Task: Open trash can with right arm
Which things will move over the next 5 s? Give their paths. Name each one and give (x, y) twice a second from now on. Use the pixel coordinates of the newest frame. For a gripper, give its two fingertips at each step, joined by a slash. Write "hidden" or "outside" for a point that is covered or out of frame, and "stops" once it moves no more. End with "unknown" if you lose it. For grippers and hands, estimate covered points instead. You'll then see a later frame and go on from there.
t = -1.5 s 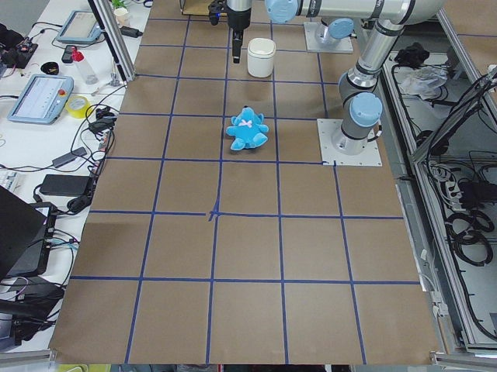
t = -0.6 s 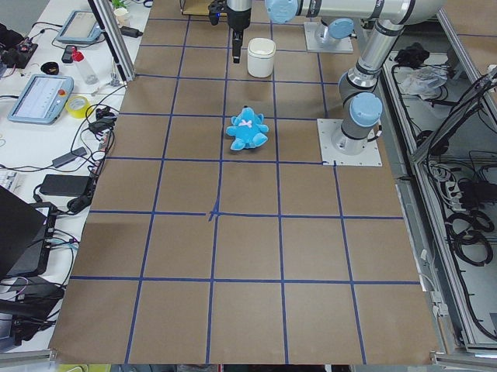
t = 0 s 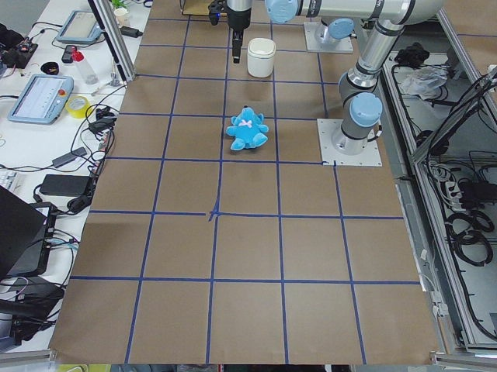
robot's right gripper: outside outside outside (245, 5)/outside (260, 25)/(260, 25) (264, 39)/(264, 39) (264, 43)/(264, 43) (264, 45)/(264, 45) (263, 46)/(263, 46) (261, 29)/(261, 29) (252, 14)/(254, 9)

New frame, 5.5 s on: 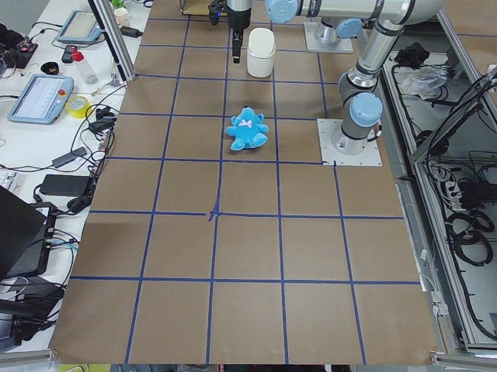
robot's right gripper: (243, 2)/outside outside outside outside outside outside outside outside outside stops

